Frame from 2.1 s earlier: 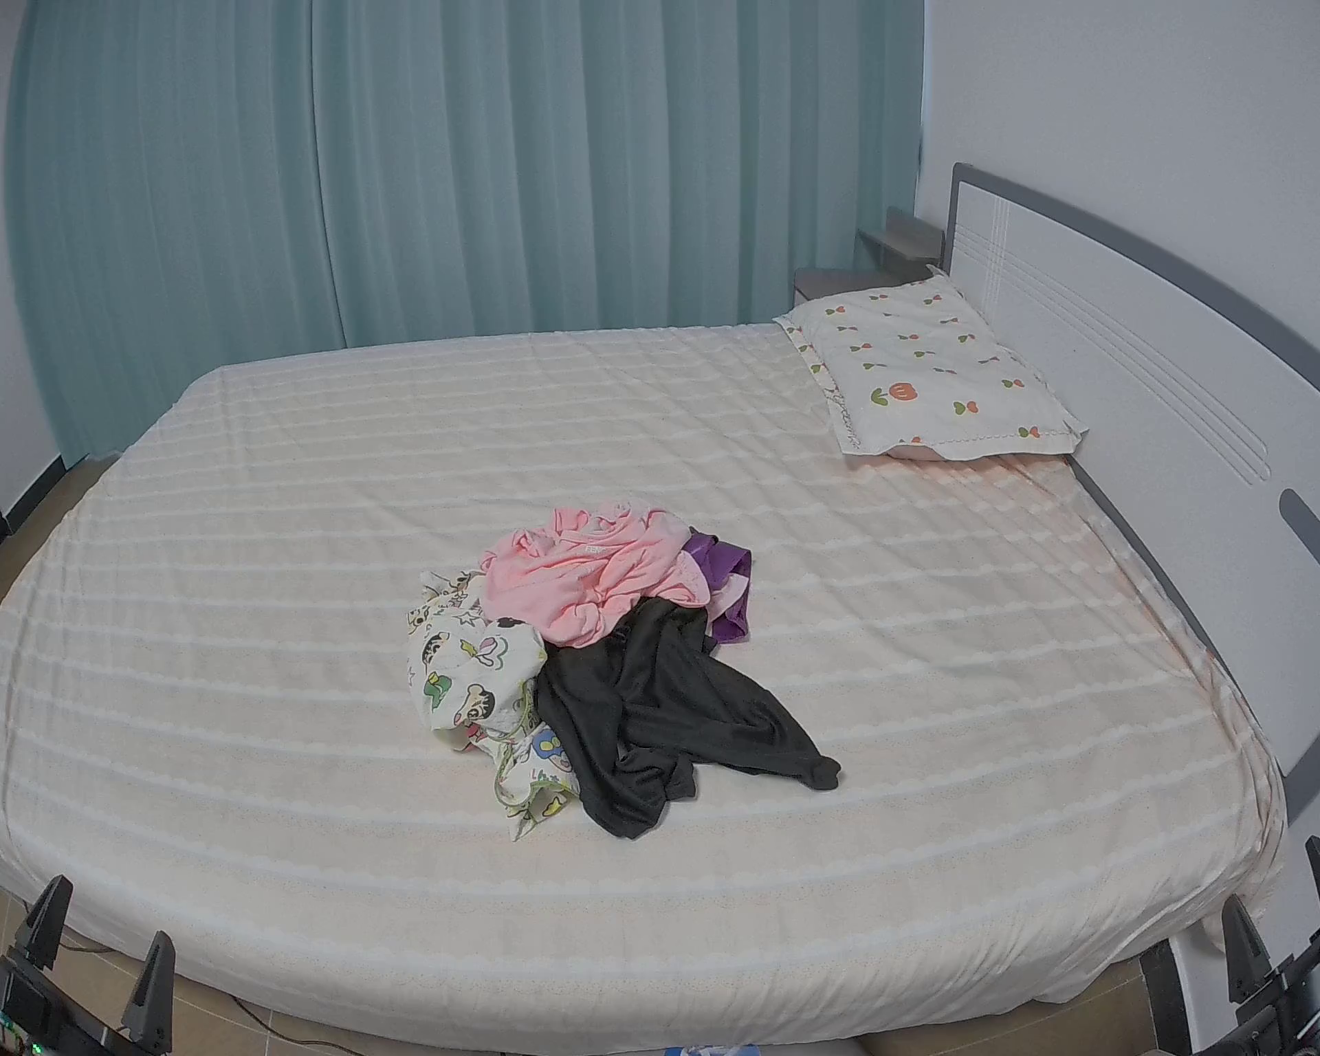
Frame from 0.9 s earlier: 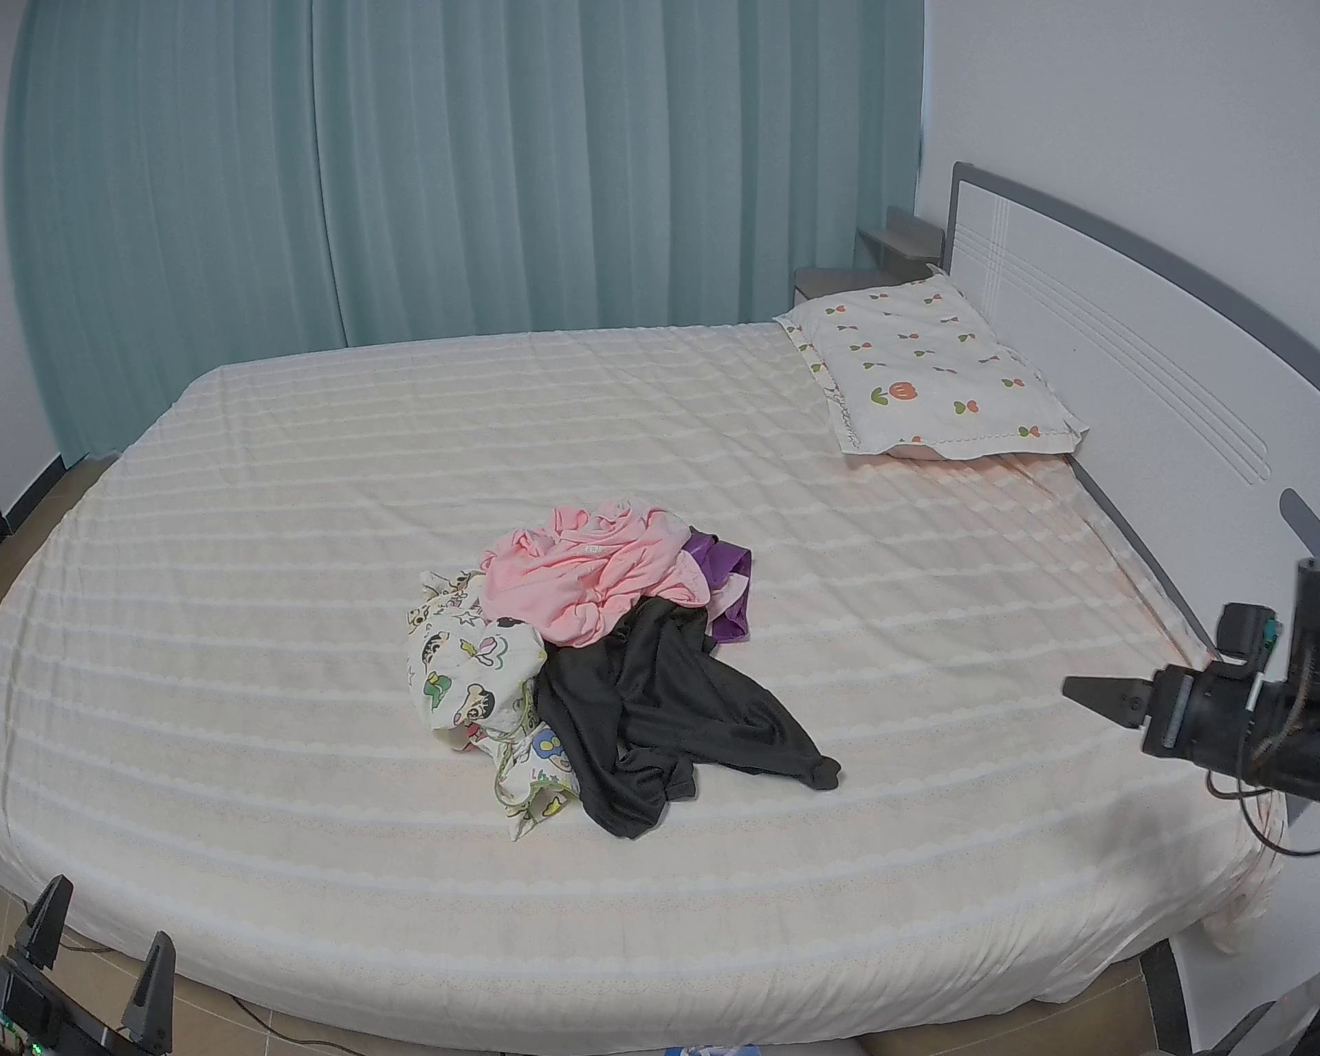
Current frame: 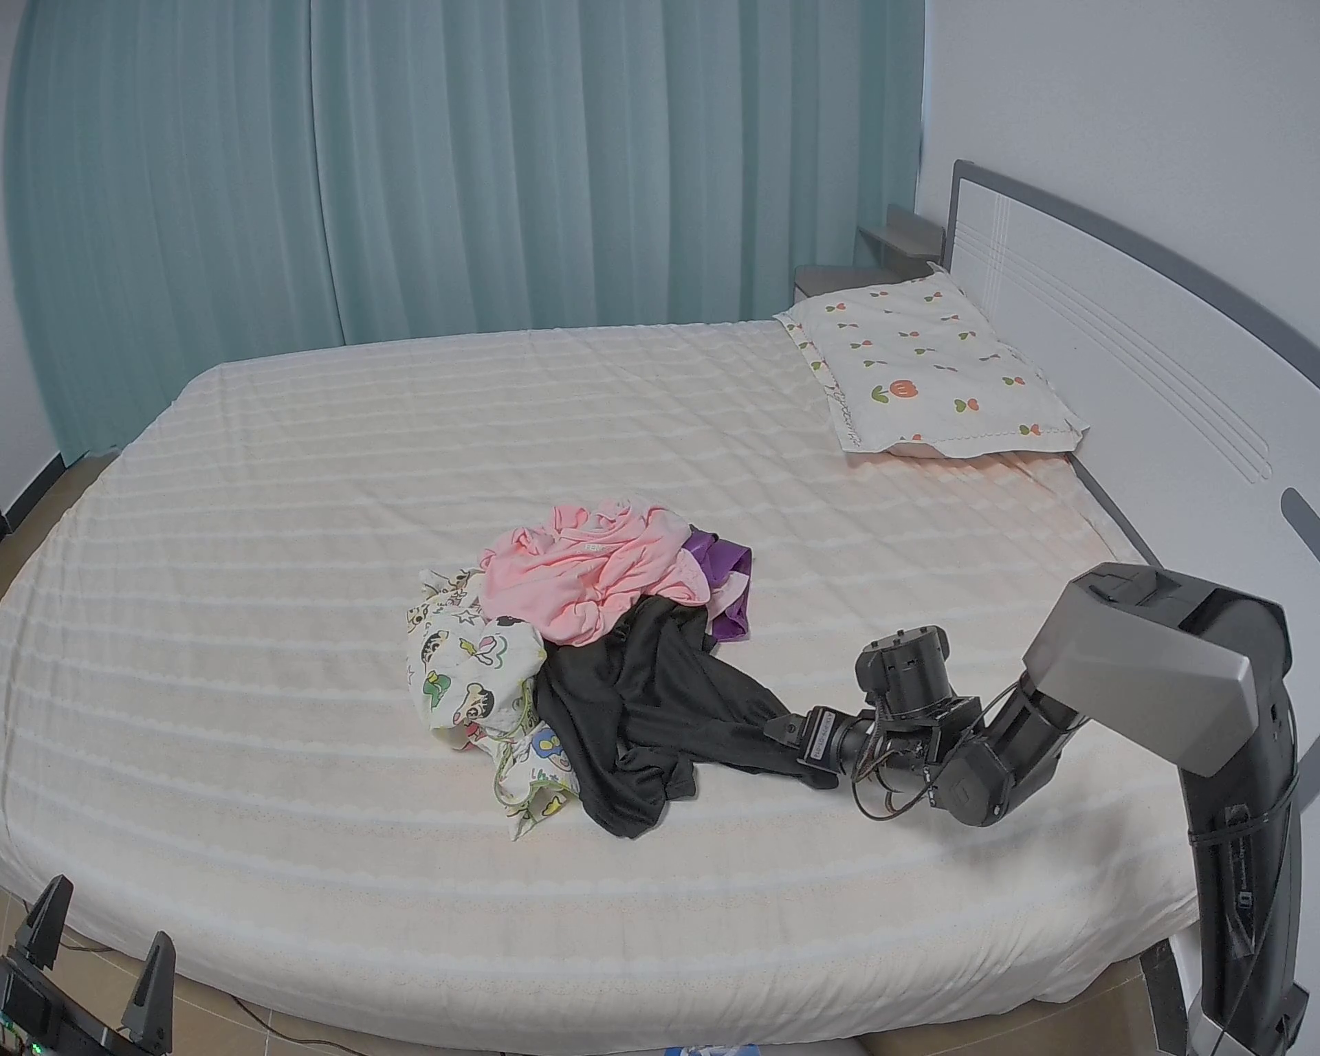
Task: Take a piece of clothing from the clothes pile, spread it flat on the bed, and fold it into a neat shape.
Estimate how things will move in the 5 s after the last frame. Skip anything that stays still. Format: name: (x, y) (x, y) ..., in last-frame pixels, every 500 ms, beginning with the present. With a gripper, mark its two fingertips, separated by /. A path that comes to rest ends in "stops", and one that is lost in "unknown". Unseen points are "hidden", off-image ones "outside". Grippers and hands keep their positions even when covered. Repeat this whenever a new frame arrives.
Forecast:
black T-shirt: (660, 705) (660, 705) (663, 705) (666, 705) (668, 709) (668, 710) (668, 711) (668, 712) (681, 688) (684, 652) (663, 654)
robot's left gripper: (68, 880)/(164, 936) (68, 880)/(164, 936) (57, 870)/(149, 924) (80, 797)/(158, 848) (285, 814)/(376, 830) (468, 819)/(570, 790) (563, 818)/(657, 782) (594, 814)/(666, 781) (605, 774)/(611, 770) (464, 505)/(468, 499) (447, 605)/(450, 599)
robot's right gripper: (770, 722)/(846, 748) (772, 730)/(804, 742) (807, 724)/(810, 726) (810, 707)/(813, 710) (807, 716)/(809, 719) (807, 725)/(809, 728) (805, 729)/(808, 732) (806, 730)/(808, 733) (815, 685)/(817, 688) (888, 407)/(890, 411) (855, 507)/(857, 511)

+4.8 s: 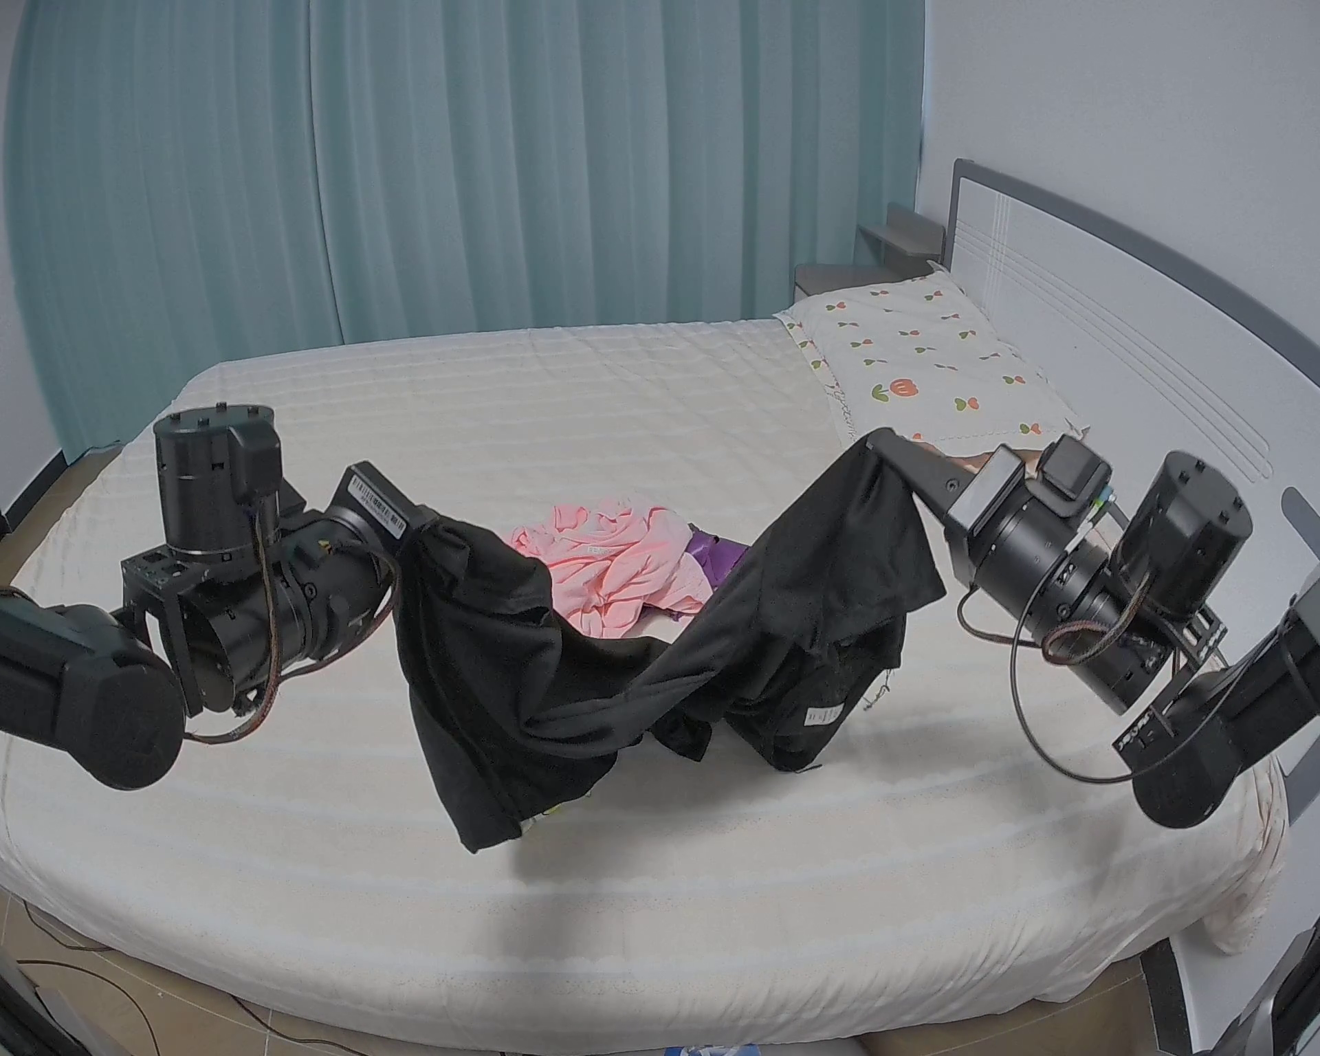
black T-shirt: (660, 650) (666, 661) (673, 672) (668, 677) (648, 671) (633, 668) (627, 666) (624, 669) (625, 676) (636, 712) (671, 717)
robot's left gripper: (431, 541)/(434, 534) (460, 645)/(463, 638) (453, 647)/(455, 641) (426, 621)/(428, 614) (388, 581)/(390, 574) (358, 555)/(359, 547) (345, 544)/(347, 536) (344, 543)/(345, 536) (345, 547)/(346, 540) (371, 590)/(372, 583) (398, 656)/(400, 649)
robot's right gripper: (876, 451)/(877, 454) (846, 538)/(848, 541) (852, 516)/(854, 520) (837, 502)/(839, 505) (823, 486)/(825, 490) (801, 453)/(803, 456) (784, 438)/(786, 441) (784, 438)/(787, 441) (787, 450)/(789, 453) (802, 499)/(805, 502) (871, 543)/(872, 545)

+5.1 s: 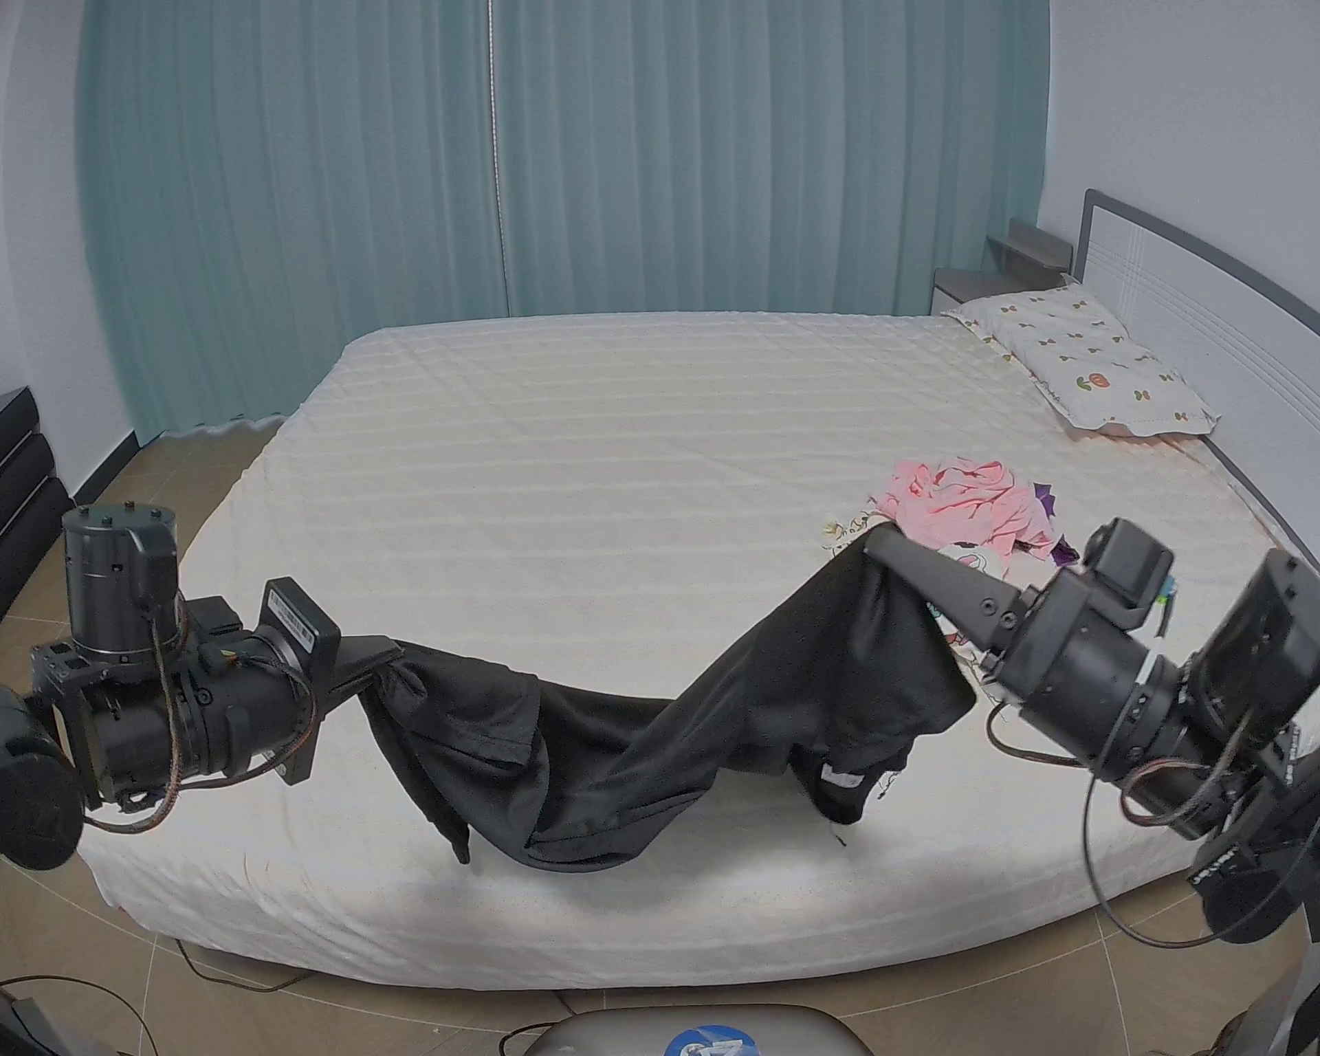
black T-shirt: (679, 716) (742, 608) (722, 648) (701, 694) (690, 755) (672, 812) (668, 828) (668, 811) (665, 767) (664, 752) (664, 751)
robot's left gripper: (385, 649)/(387, 642) (294, 479)/(296, 469) (341, 539)/(343, 530) (382, 579)/(384, 572) (406, 610)/(408, 603) (405, 684)/(428, 599) (367, 711)/(396, 617) (357, 781)/(390, 690) (346, 784)/(378, 691) (360, 737)/(406, 659) (361, 744)/(412, 677)
robot's right gripper: (907, 509)/(907, 512) (1096, 94)/(1093, 102) (931, 165)/(932, 171) (853, 268)/(855, 272) (806, 356)/(809, 359) (749, 457)/(802, 504) (798, 562)/(864, 598) (824, 645)/(899, 679) (838, 715)/(914, 746) (837, 726)/(907, 761) (836, 736)/(904, 773)

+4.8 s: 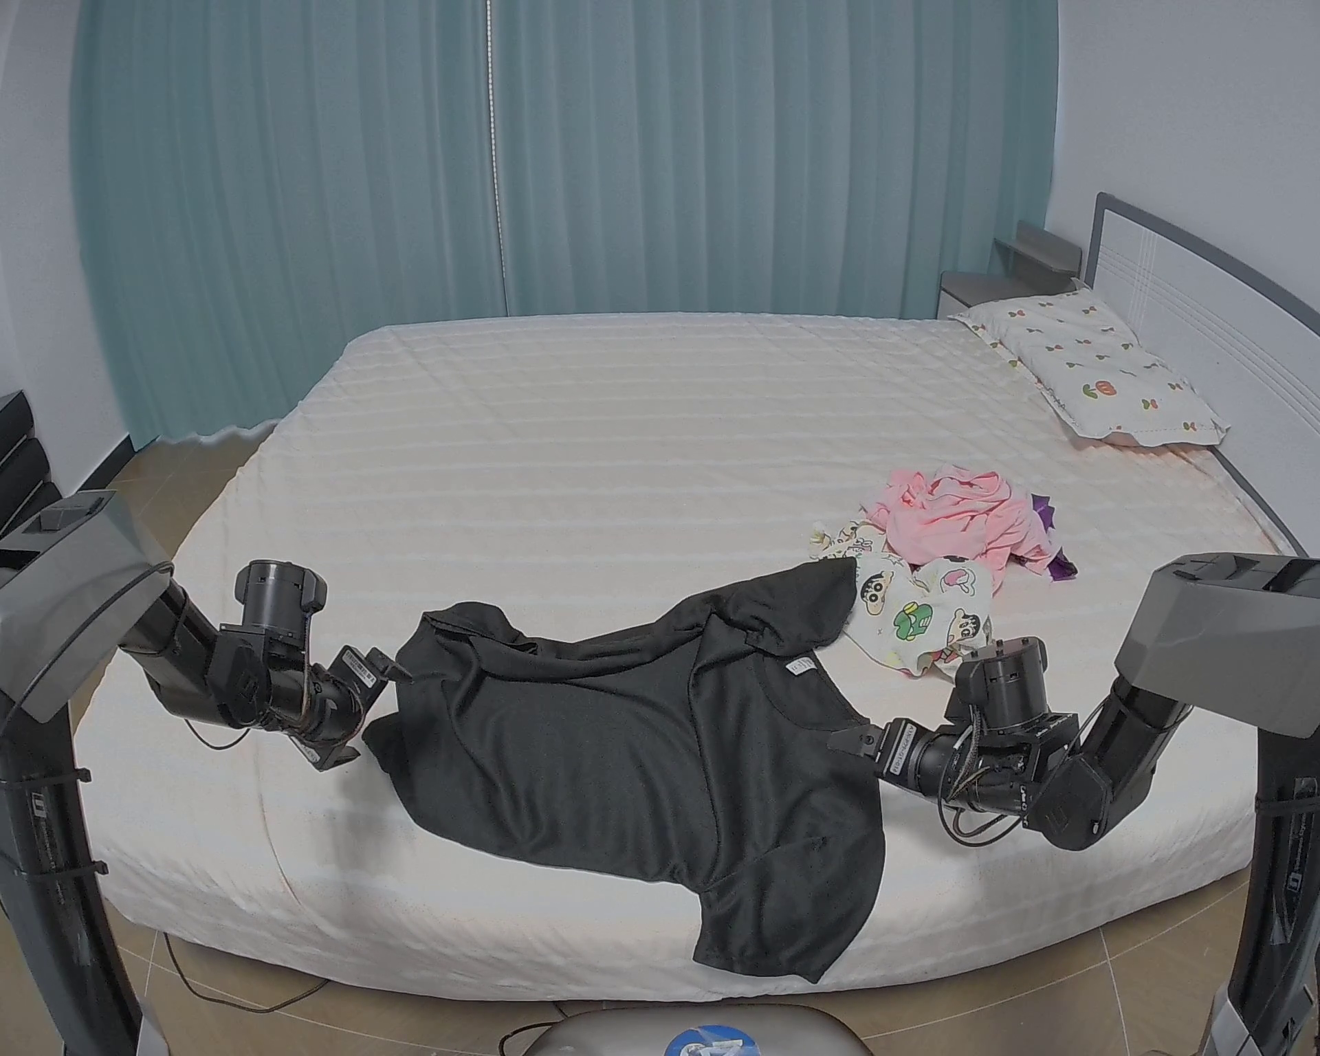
black T-shirt: (664, 751) (664, 751) (664, 751) (662, 751) (652, 755) (641, 759) (646, 761) (646, 764) (647, 765) (685, 765) (718, 787)
robot's left gripper: (362, 750)/(412, 681) (366, 746)/(419, 682) (381, 742)/(402, 719) (352, 797)/(356, 794) (311, 823)/(315, 820) (296, 845)/(300, 843) (292, 868)/(296, 867) (269, 861)/(345, 824) (277, 820)/(343, 765) (272, 805)/(333, 745) (289, 777)/(341, 704)
robot's right gripper: (836, 736)/(906, 770) (837, 731)/(903, 771) (836, 731)/(903, 771) (830, 751)/(898, 787) (812, 777)/(881, 800) (875, 781)/(878, 782) (904, 793)/(908, 794) (866, 772)/(936, 791) (893, 742)/(959, 773) (891, 738)/(956, 770) (887, 732)/(952, 765)

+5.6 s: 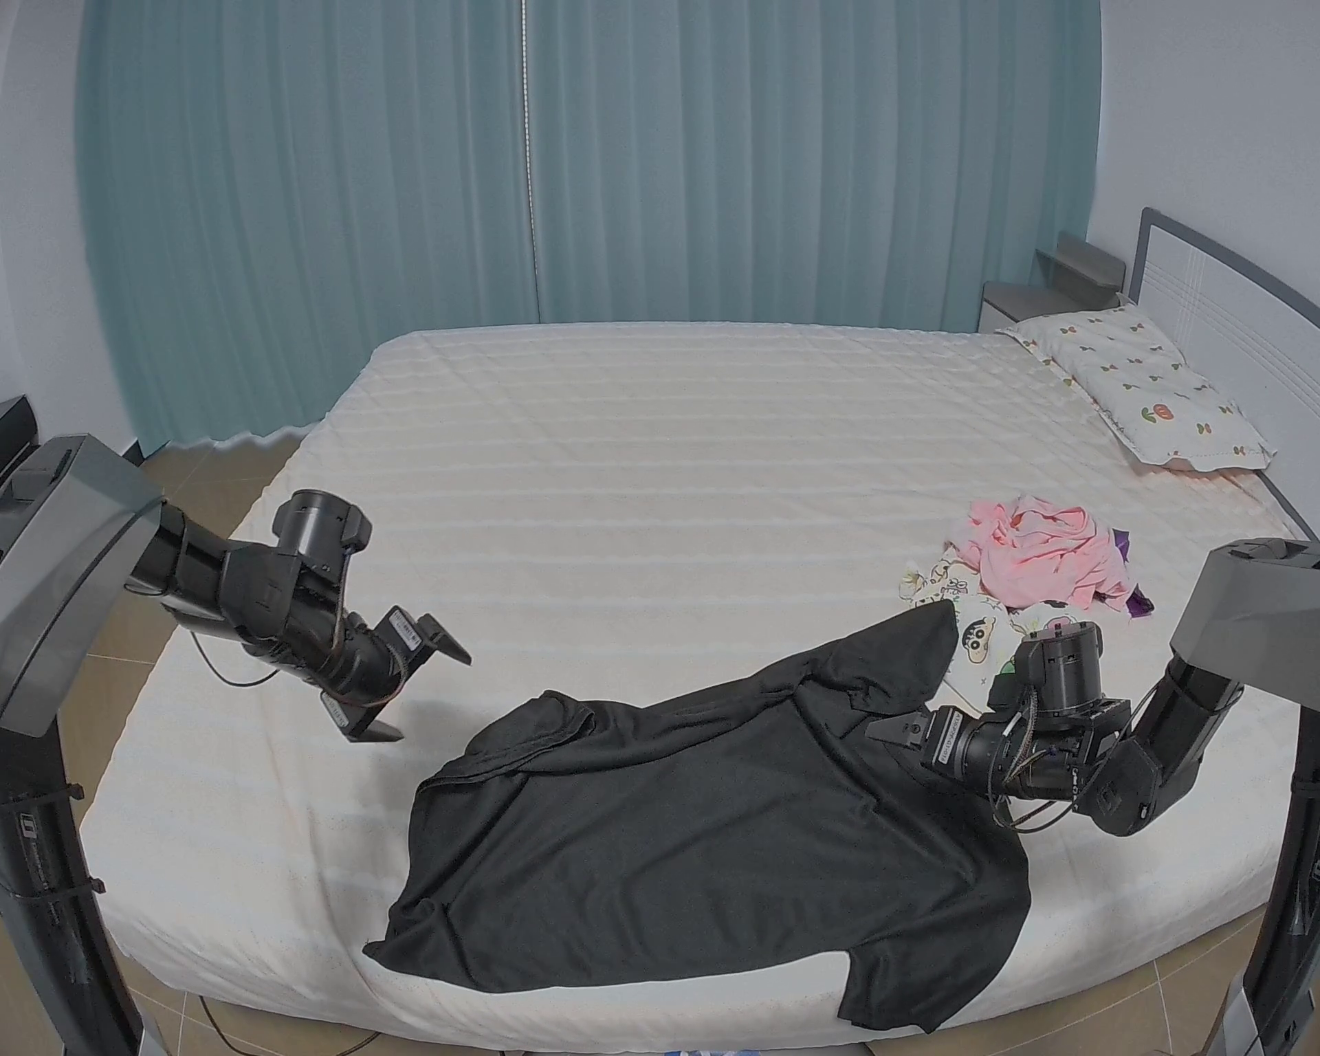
black T-shirt: (734, 831) (734, 831) (734, 831) (730, 827) (724, 823) (696, 815) (685, 813) stops
robot's left gripper: (409, 721)/(475, 650) (502, 683)/(582, 631) (521, 707)/(605, 670) (539, 713)/(549, 710) (489, 673)/(494, 671) (442, 631)/(446, 628) (412, 638)/(430, 624) (380, 678)/(438, 622) (382, 732)/(426, 655) (393, 740)/(429, 654) (392, 742)/(428, 656)
robot's right gripper: (873, 726)/(937, 762) (858, 744)/(925, 776) (846, 758)/(915, 788) (846, 757)/(914, 786) (849, 757)/(917, 787) (850, 741)/(917, 771) (867, 706)/(929, 746) (877, 645)/(933, 693) (841, 606)/(893, 665) (822, 627)/(872, 686) (849, 625)/(852, 629)

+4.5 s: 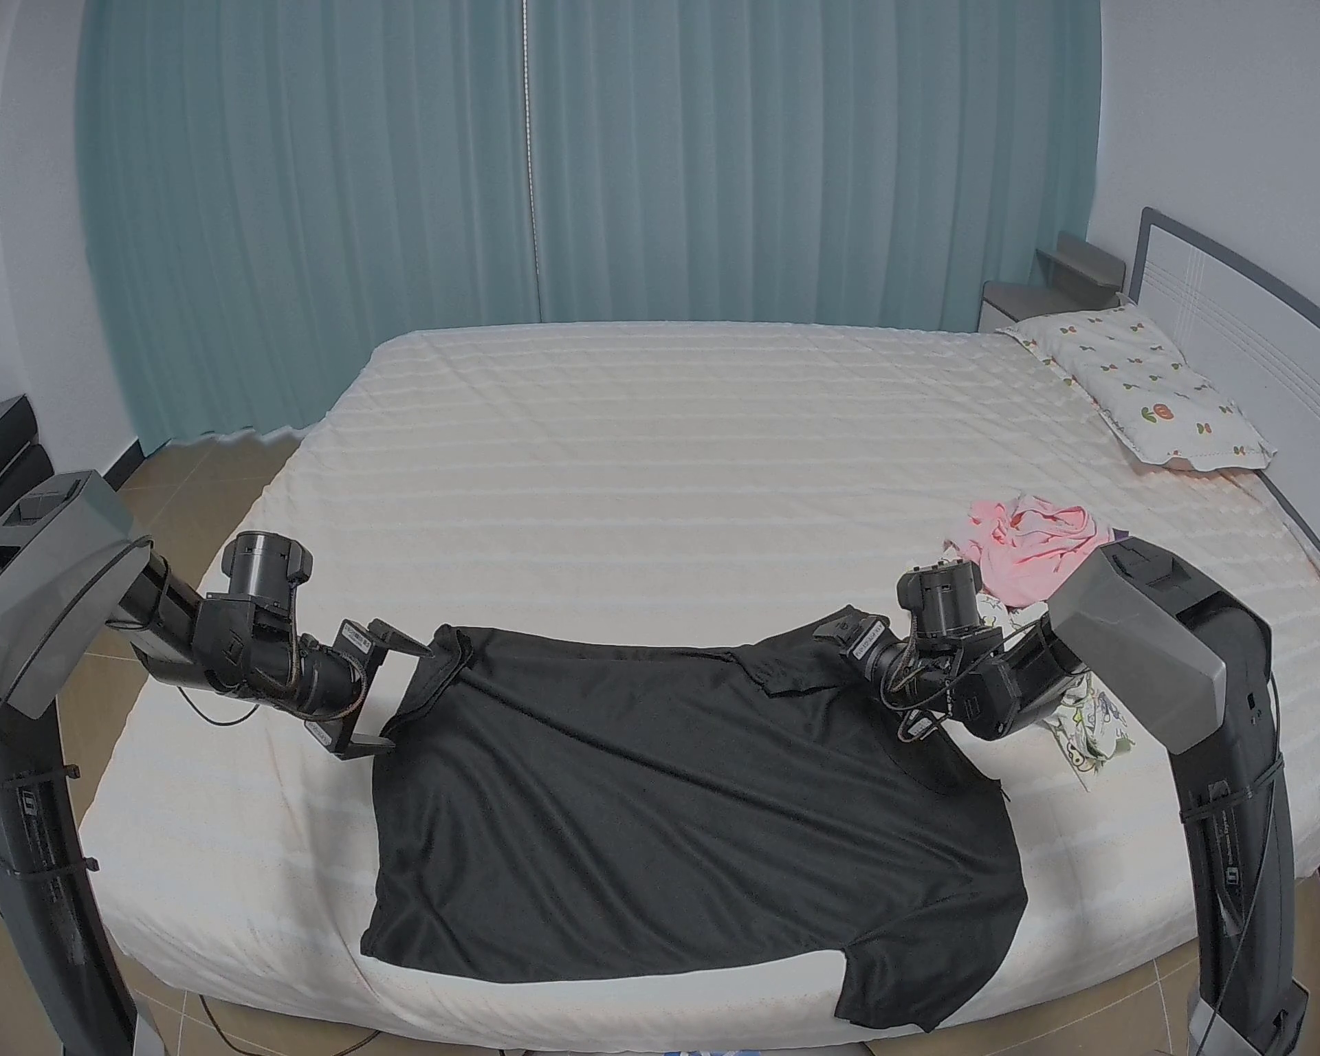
robot's right gripper: (822, 627)/(872, 686) (849, 625)/(852, 629) (834, 573)/(862, 609) (818, 562)/(866, 621) (841, 594)/(843, 597) (840, 565)/(845, 571) (768, 580)/(821, 641) (775, 591)/(824, 649) (803, 595)/(805, 598) (805, 518)/(819, 538) (799, 498)/(846, 553)

